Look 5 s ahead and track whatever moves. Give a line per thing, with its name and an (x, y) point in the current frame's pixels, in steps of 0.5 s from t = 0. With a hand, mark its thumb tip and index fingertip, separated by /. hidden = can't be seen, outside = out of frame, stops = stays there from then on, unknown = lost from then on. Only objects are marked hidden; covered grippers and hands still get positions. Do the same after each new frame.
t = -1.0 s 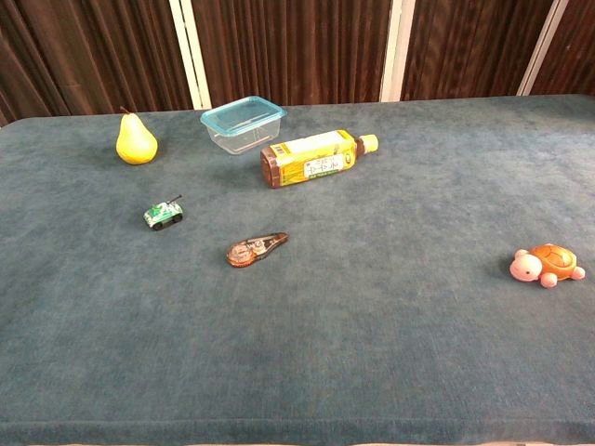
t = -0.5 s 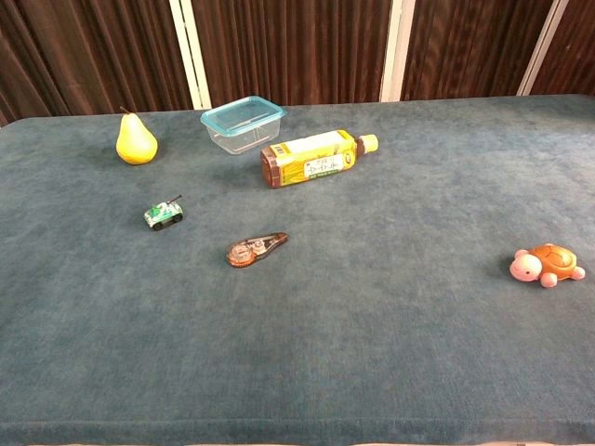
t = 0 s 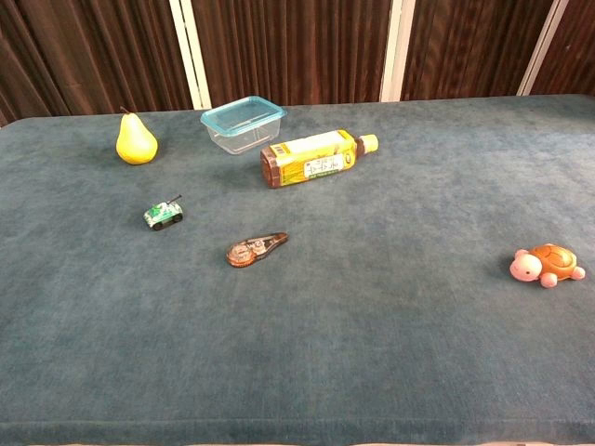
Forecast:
pink and orange toy turtle: (547, 265) (547, 265) (547, 265) (552, 263) (562, 256) (571, 247) (565, 257) (565, 257) (565, 257) (565, 257) (571, 256)
black robot hand: outside (571, 255)/(556, 209) (551, 270)/(542, 228) (551, 266)/(553, 243) (558, 258)/(567, 243) (579, 249)/(571, 231) outside outside (592, 271)/(582, 223) (577, 277)/(569, 234) (573, 252)/(578, 242)

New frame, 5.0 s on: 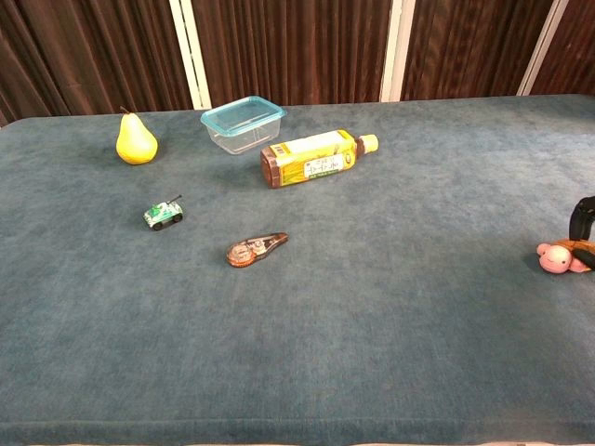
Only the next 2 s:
black robot hand: (573, 252)/(578, 242) (580, 246)/(586, 237) (592, 256)/(573, 209) outside outside

